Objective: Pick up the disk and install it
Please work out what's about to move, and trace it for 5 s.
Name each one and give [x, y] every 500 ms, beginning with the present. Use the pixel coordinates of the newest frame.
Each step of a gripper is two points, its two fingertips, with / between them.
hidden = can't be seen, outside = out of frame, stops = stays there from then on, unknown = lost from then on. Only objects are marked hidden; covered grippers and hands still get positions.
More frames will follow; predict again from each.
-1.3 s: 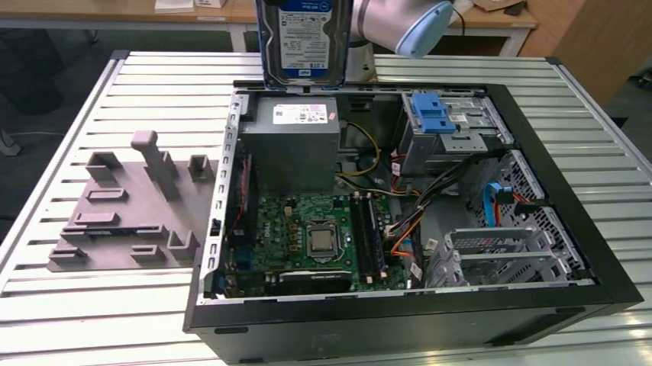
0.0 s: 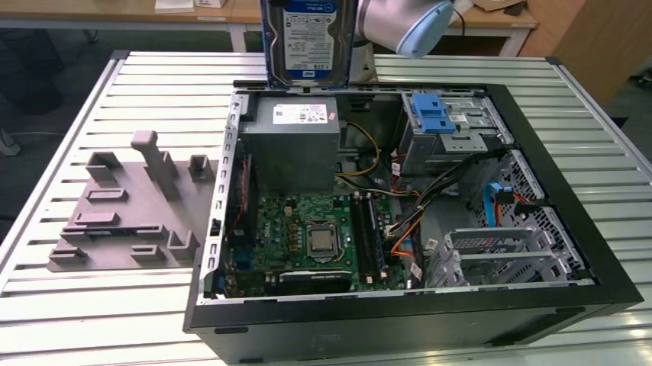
hard disk in blue caddy: [309, 32] [312, 32] [317, 32] [318, 33] [318, 34] stops
black Robotiq gripper: [278, 4]/[280, 0] [282, 4]/[284, 0] [287, 4]/[289, 0] [288, 6]/[290, 0] [289, 7]/[291, 0] [289, 8]/[291, 1] stops

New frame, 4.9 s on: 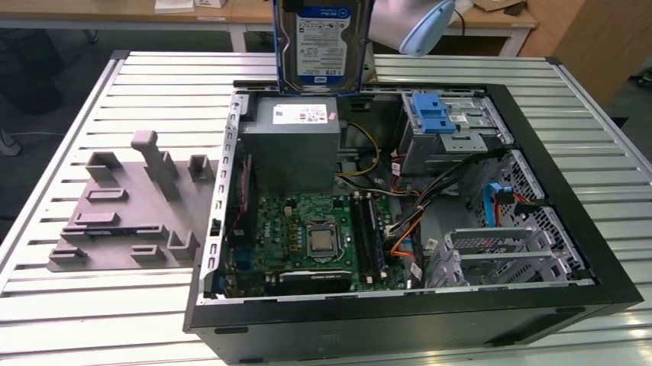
hard disk in blue caddy: [322, 37] [322, 37] [323, 40] [324, 40] [324, 40] [331, 40] [336, 41] [338, 47] [340, 53] [344, 56] [348, 57]
black Robotiq gripper: [293, 10]/[294, 2] [293, 10]/[294, 2] [294, 13]/[295, 4] [294, 13]/[295, 4] [294, 13]/[295, 4] [302, 13]/[303, 4] [308, 15]/[308, 6] [309, 20]/[309, 10] [311, 25]/[311, 15] [316, 30]/[316, 19] [319, 30]/[319, 20]

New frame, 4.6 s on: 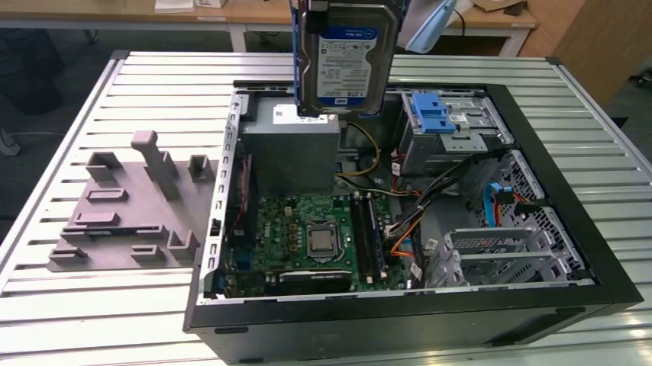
hard disk in blue caddy: [345, 57] [349, 57] [350, 57] [350, 57] [351, 59] [355, 67] [359, 75] [362, 83] [366, 91] [370, 101] [373, 108]
black Robotiq gripper: [317, 30]/[317, 20] [320, 30]/[320, 20] [322, 30]/[322, 20] [322, 30]/[322, 20] [323, 32]/[323, 22] [326, 41]/[326, 30] [330, 50]/[329, 39] [333, 59]/[332, 47] [337, 67]/[336, 55] [340, 78]/[339, 66] [342, 87]/[341, 73]

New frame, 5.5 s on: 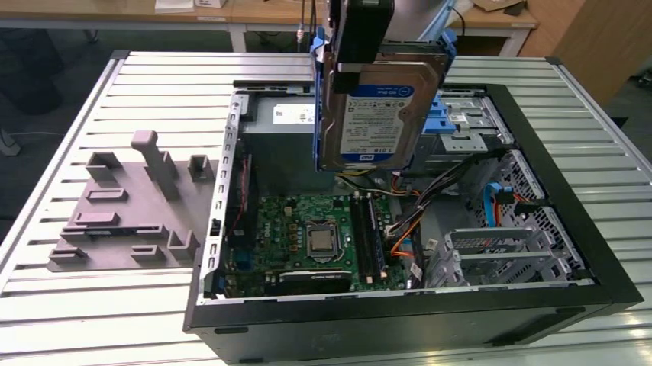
hard disk in blue caddy: [376, 110] [377, 115] [378, 118] [378, 118] [378, 118] [379, 120] [382, 129] [390, 140] [407, 147] [423, 153] [428, 165]
black Robotiq gripper: [345, 89]/[344, 76] [346, 95]/[345, 81] [346, 98]/[345, 84] [346, 98]/[345, 84] [346, 98]/[345, 84] [347, 100]/[346, 87] [349, 111]/[348, 97] [358, 124]/[356, 110] [376, 131]/[374, 117] [395, 138]/[392, 124] [398, 152]/[395, 137]

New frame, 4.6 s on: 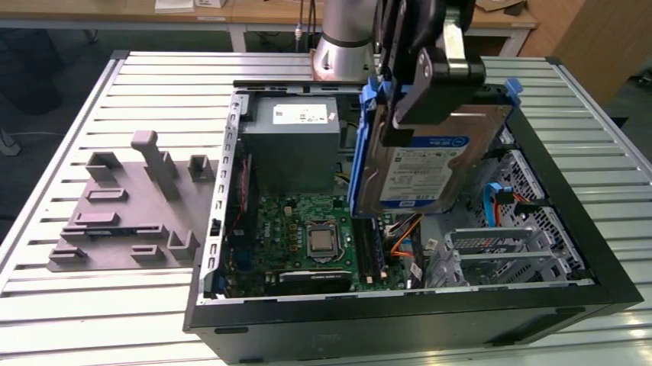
hard disk in blue caddy: [425, 157] [428, 167] [431, 171] [433, 171] [446, 175] [461, 182] [484, 185] [503, 186] [513, 187] [521, 187] [532, 188]
black Robotiq gripper: [396, 141]/[393, 127] [398, 154]/[395, 139] [400, 160]/[397, 144] [402, 160]/[399, 144] [417, 165]/[412, 150] [435, 173]/[430, 158] [460, 176]/[454, 161] [483, 179]/[476, 163] [494, 180]/[486, 165] [502, 180]/[494, 165] [514, 180]/[506, 165]

